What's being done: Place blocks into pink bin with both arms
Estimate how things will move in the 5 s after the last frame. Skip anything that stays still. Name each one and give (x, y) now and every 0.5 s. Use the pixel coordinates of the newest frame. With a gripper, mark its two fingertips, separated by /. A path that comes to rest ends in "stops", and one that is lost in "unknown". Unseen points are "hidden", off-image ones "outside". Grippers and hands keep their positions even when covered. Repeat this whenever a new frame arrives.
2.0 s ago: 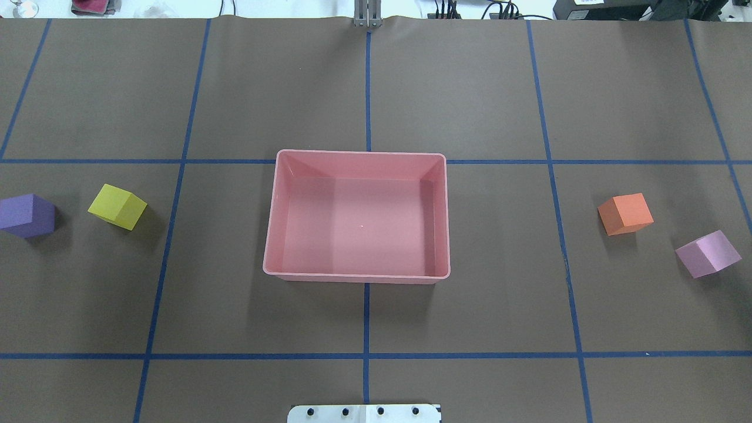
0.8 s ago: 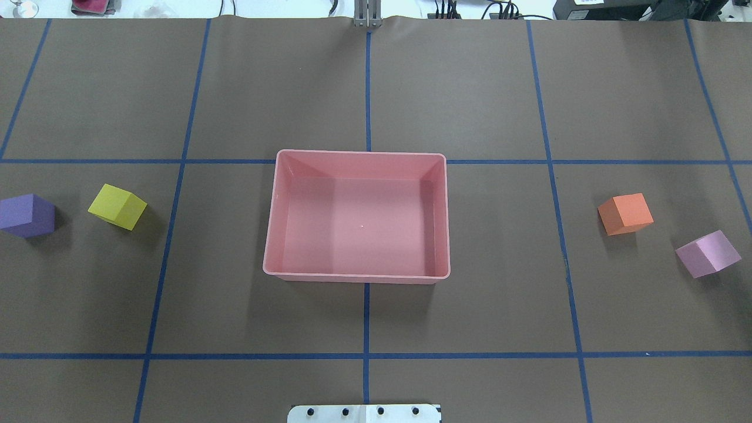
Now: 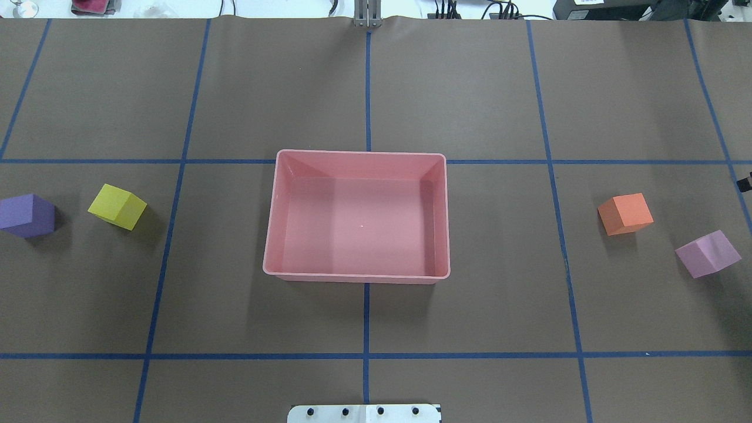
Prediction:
pink block: (707, 254) (707, 254) (707, 254) (707, 254) (707, 254) (708, 253) (695, 240) (648, 202) (562, 153) (476, 172) (432, 200)
orange block: (625, 214) (625, 214) (625, 214) (625, 214) (625, 214) (625, 214) (622, 213) (613, 210) (610, 209) hidden hidden
robot's left gripper: outside outside outside outside outside outside outside/(6, 156) (46, 172)/(85, 179) (85, 190)/(122, 201) (95, 196)/(131, 209) (100, 201)/(136, 214)
robot's right gripper: (741, 187)/outside (727, 220)/outside (713, 237)/(749, 225) (699, 249)/(734, 234) (697, 255)/(732, 239) (698, 258)/(730, 244) (694, 252)/(716, 243) (640, 197)/(664, 194) (550, 149)/(578, 149) (456, 161)/(485, 165) (403, 190)/(432, 195)

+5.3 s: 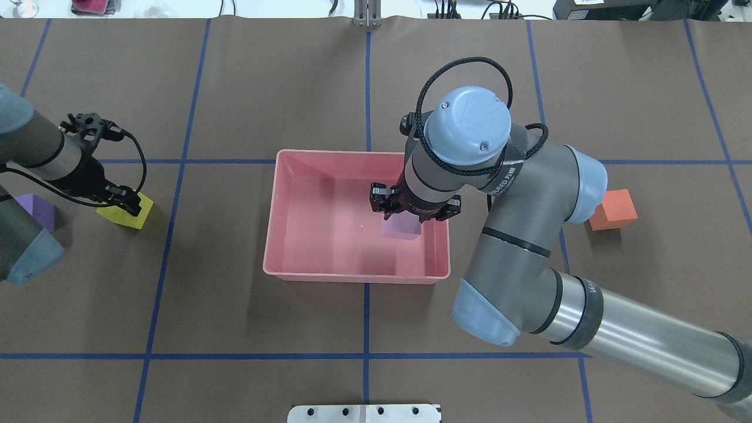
yellow block: (125, 208) (191, 199) (257, 189) (310, 201) (332, 226) (341, 239) (345, 243) stops
orange block: (610, 209) hidden hidden (610, 209) (610, 209) (611, 210) (612, 211) (613, 211) (611, 211) (593, 198) (522, 169)
robot's left gripper: (113, 205)/(139, 212) (159, 192)/(182, 191) (238, 167)/(265, 156) (300, 205)/(327, 195) (325, 230)/(351, 223) (327, 238)/(354, 231) (325, 239)/(357, 230) (324, 238)/(361, 228) (320, 213)/(362, 201) (223, 159)/(266, 150) (53, 134)/(92, 143)
robot's right gripper: (389, 214)/(417, 218) (377, 227)/(420, 231) (397, 210)/(444, 217) (496, 165)/(543, 171) (566, 168)/(613, 169) (591, 183)/(637, 180) (599, 195)/(644, 191) (595, 204)/(638, 200) (595, 211)/(633, 208) (587, 202)/(614, 200) (510, 146)/(540, 151)

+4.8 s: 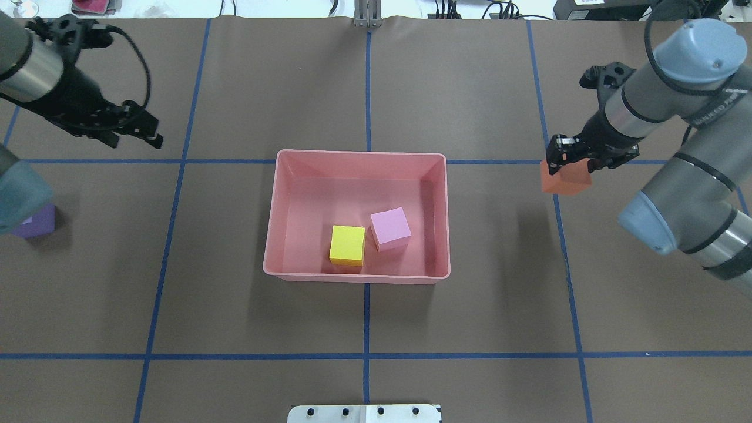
orange block: (565, 175) (467, 162) (405, 201) (378, 205) (361, 200) (361, 194) (363, 187) stops
purple block: (26, 216) (26, 216) (26, 216) (26, 216) (26, 216) (26, 216) (26, 216) (26, 216) (26, 216) (39, 207) (120, 171)
robot's left gripper: (120, 143)/(161, 144) outside/(26, 142) outside outside outside outside/(4, 188) outside/(27, 198) outside/(40, 202) (4, 217)/(47, 209) (23, 213)/(52, 207) (105, 174)/(131, 161)
robot's right gripper: (551, 172)/(580, 173) (453, 147)/(484, 155) (394, 194)/(424, 201) (360, 195)/(389, 203) (350, 190)/(378, 197) (340, 185)/(382, 195) (349, 164)/(395, 177) (382, 148)/(427, 161) (394, 145)/(439, 158) (413, 131)/(458, 146) (495, 108)/(541, 120)

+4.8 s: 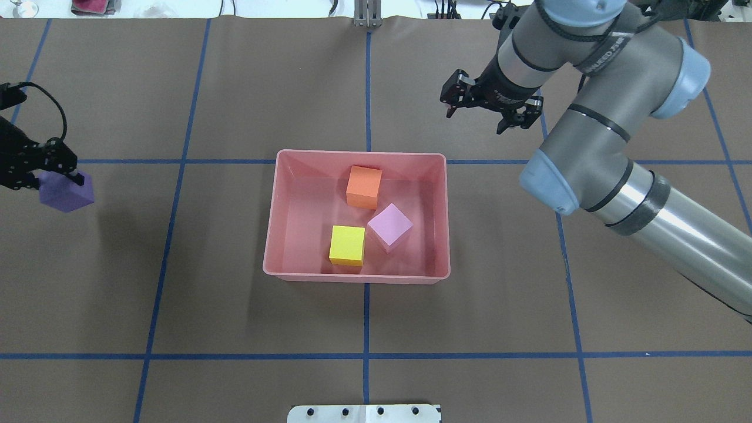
purple block: (65, 189) (189, 147) (291, 177) (303, 209) (307, 224) (309, 213) (308, 206) stops
robot's left gripper: (57, 193)/(85, 184) (179, 152)/(206, 134) (279, 183)/(308, 166) (293, 215)/(321, 202) (295, 228)/(323, 215) (287, 229)/(327, 211) (275, 207)/(321, 185) (156, 188)/(206, 176) outside/(30, 165) outside outside
robot's right gripper: (451, 116)/(496, 130) (544, 114)/(590, 122) (581, 125)/(628, 130) (583, 126)/(630, 131) (583, 126)/(630, 131) (584, 126)/(631, 131) (615, 119)/(662, 127) (716, 127)/outside outside outside outside

